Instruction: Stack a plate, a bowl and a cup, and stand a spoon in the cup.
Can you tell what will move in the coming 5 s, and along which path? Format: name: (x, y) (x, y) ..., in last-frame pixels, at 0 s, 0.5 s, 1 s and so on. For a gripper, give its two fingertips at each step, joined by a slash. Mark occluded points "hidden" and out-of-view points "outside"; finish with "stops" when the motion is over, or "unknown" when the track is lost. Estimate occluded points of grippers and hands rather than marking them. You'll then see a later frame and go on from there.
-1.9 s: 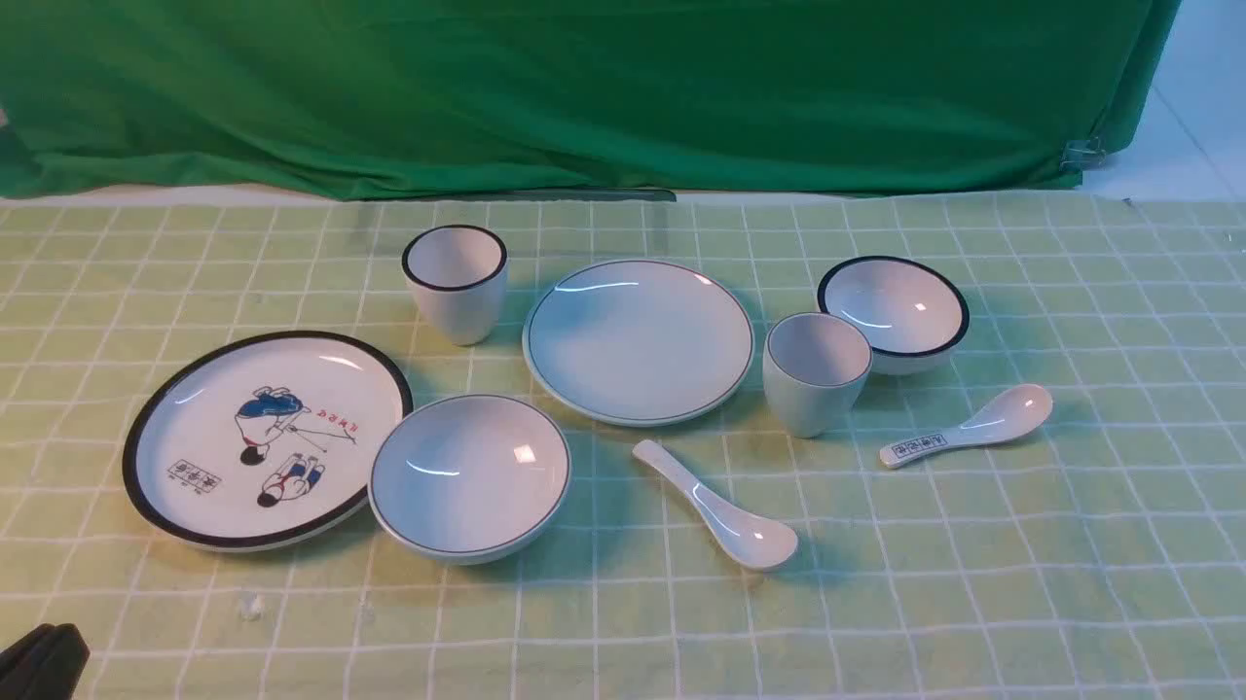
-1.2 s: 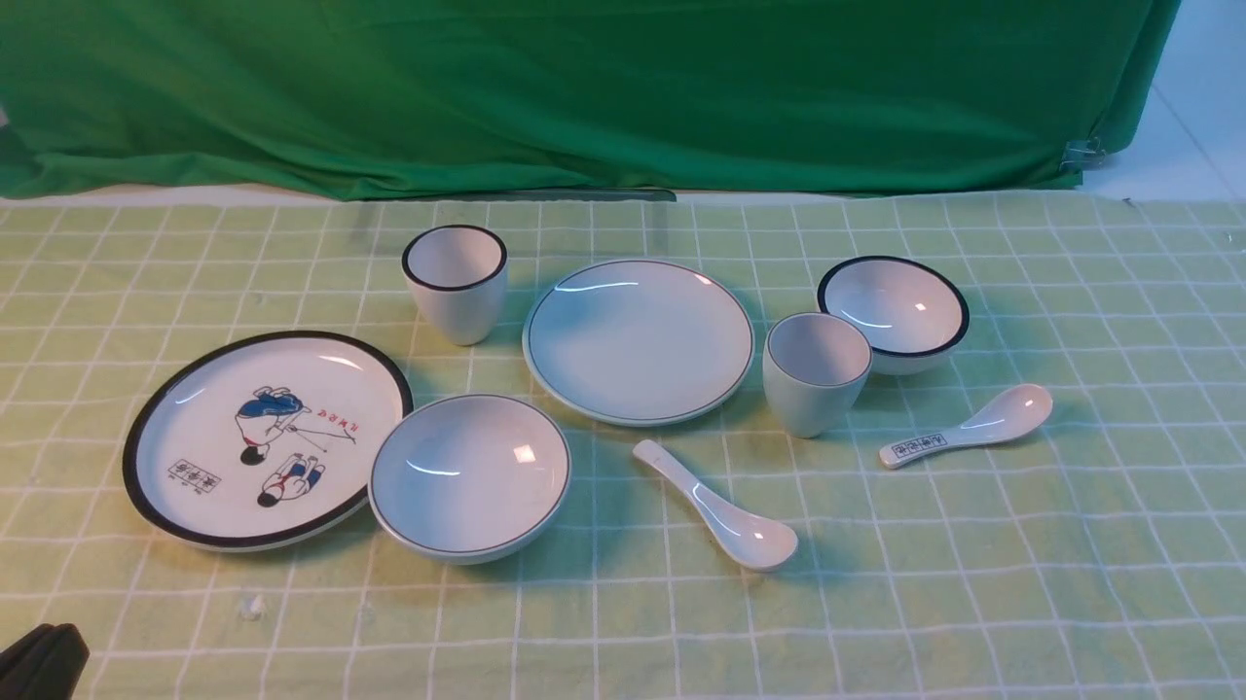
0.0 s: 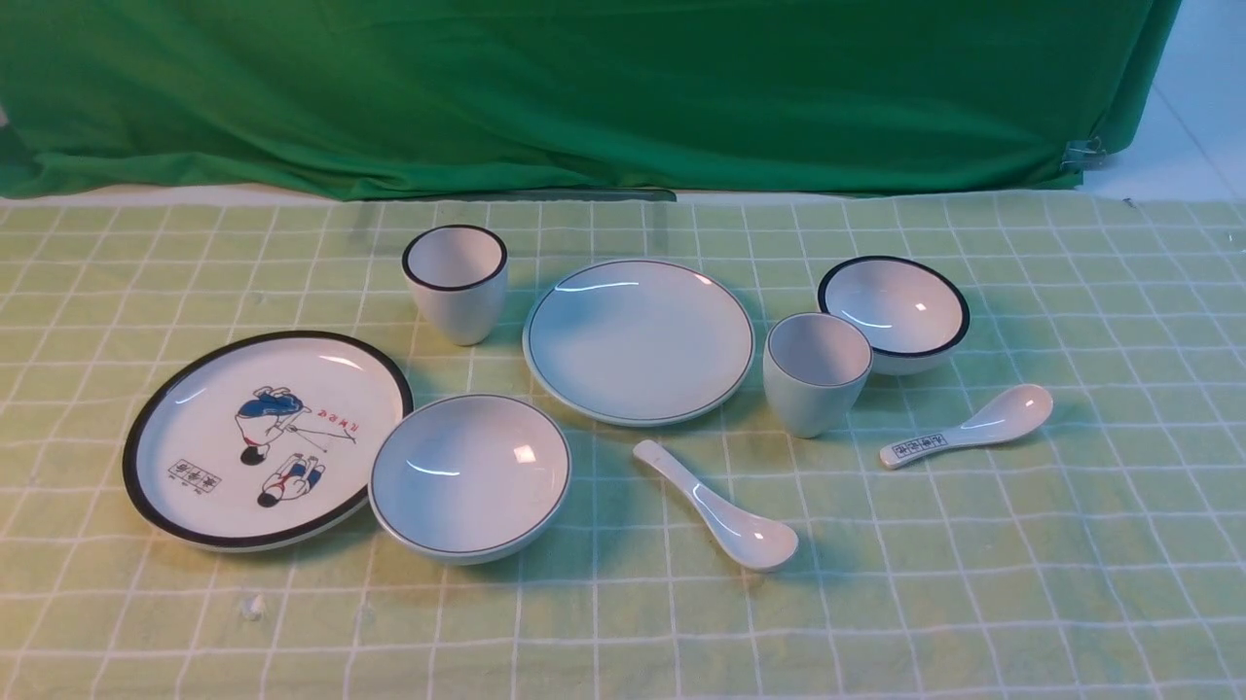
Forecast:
white bowl with thin rim line: (469, 478) (469, 478) (469, 478) (469, 478) (473, 478) (481, 478) (578, 389) (658, 323) stops
robot's left gripper: outside outside outside (367, 439)/(384, 439) (358, 438)/(423, 442) (396, 453)/(408, 454) (518, 227)/(521, 227) (582, 288)/(586, 289) (538, 273)/(579, 282) (521, 86)/(536, 88) (274, 297)/(276, 297)
robot's right gripper: outside outside outside (1041, 613)/(1046, 609) (1010, 619)/(1015, 615) (1006, 614)/(1012, 609) (986, 581)/(994, 575) (986, 582)/(994, 575) (976, 586)/(997, 569) (948, 608)/(988, 581) (859, 365)/(911, 342)

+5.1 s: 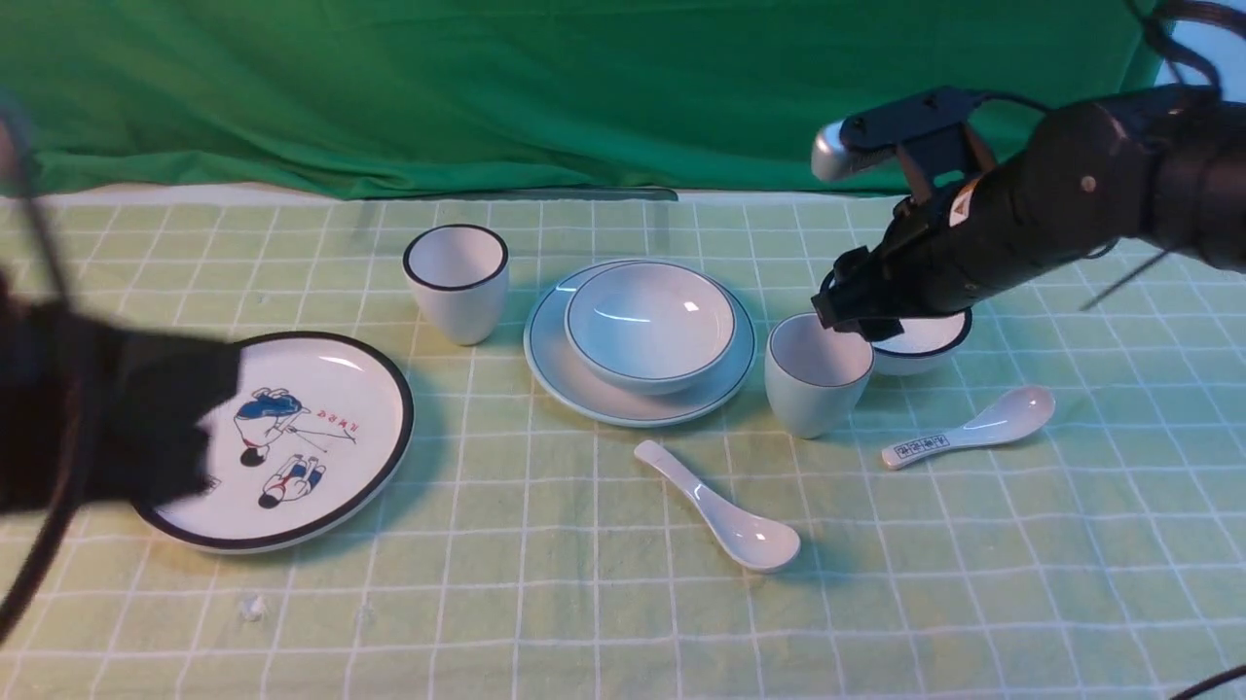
white cup with thin rim line: (816, 373) (788, 367) (718, 333) (648, 299) stops
plain white ceramic spoon: (720, 511) (720, 511) (720, 511) (720, 511) (720, 511) (720, 511) (691, 422) (612, 195) (613, 154) (636, 215) (646, 253)
robot's left gripper: (210, 363)/(212, 363) (193, 510)/(195, 511) (195, 478)/(198, 479) (195, 479)/(198, 480) (193, 478)/(196, 479) (191, 477)/(194, 479) (191, 478)/(194, 479) (188, 476)/(191, 477) (188, 476)/(191, 477) (188, 476)/(191, 477) (176, 470)/(179, 471)
robot's right gripper: (857, 369)/(913, 346) (841, 380)/(850, 375) (724, 286)/(733, 280) (698, 314)/(723, 302) (727, 304)/(763, 283) (701, 524)/(745, 478) (706, 561)/(720, 545) (564, 105)/(575, 96) (608, 197)/(617, 190) (632, 240)/(658, 222) (850, 2)/outside

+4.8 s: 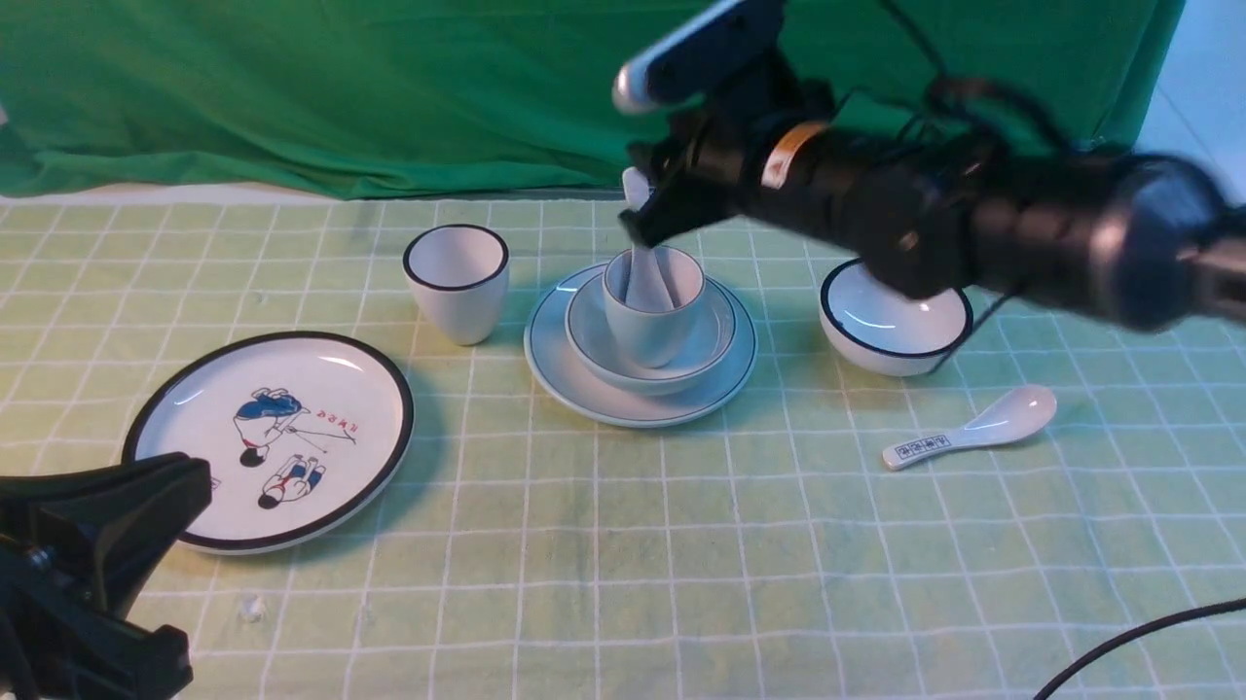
robot's left gripper: (187, 476)/(190, 477) (176, 470)/(179, 471) (175, 468)/(178, 469) (174, 461)/(178, 462) (173, 458)/(177, 460) (173, 458)/(177, 460) (173, 458)/(177, 460) (139, 525)/(143, 527) (78, 655)/(82, 655) stops
robot's right gripper: (656, 204)/(693, 174) outside (1141, 610)/(1147, 606) (1147, 660)/(1150, 658) outside outside outside outside outside stops

